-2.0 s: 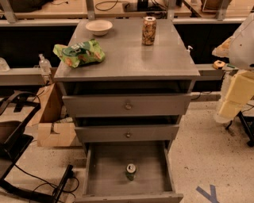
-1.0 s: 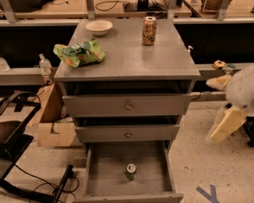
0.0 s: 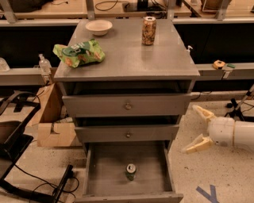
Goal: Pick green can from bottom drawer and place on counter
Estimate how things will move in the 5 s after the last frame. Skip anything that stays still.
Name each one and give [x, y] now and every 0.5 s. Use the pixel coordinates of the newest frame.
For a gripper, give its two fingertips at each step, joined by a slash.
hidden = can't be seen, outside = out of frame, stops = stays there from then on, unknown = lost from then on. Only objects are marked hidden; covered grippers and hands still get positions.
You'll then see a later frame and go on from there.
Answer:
white gripper with yellow fingers: [193, 106]/[182, 151] [189, 111]/[179, 155] [179, 121]/[171, 164] [171, 129]/[165, 170] [162, 137]/[158, 175] [154, 143]/[151, 180] [147, 147]/[145, 182] [140, 153]/[139, 183] [132, 158]/[132, 184] [127, 162]/[127, 183] [127, 164]/[125, 178]

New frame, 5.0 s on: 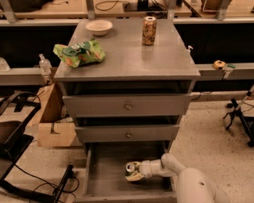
green can: [130, 171] [142, 163] [154, 155] [166, 144] [174, 133] [179, 121] [185, 102] [190, 68] [187, 40] [177, 33] [170, 37]
white gripper with yellow fingers: [127, 164]/[125, 178] [139, 154]/[137, 168] [150, 144]/[149, 159] [162, 132]/[160, 147] [169, 121]/[168, 136] [175, 110]/[173, 124] [182, 90]/[179, 105] [187, 55]/[182, 69] [184, 27]/[179, 40] [174, 20]/[169, 32] [167, 25]/[162, 37]

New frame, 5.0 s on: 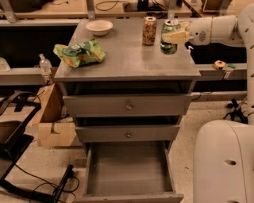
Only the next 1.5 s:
green can: [170, 37] [170, 47] [168, 48] [166, 48]
white gripper with yellow fingers: [167, 25]/[162, 37] [167, 37]/[163, 46] [165, 37]/[160, 48] [164, 37]/[158, 48]

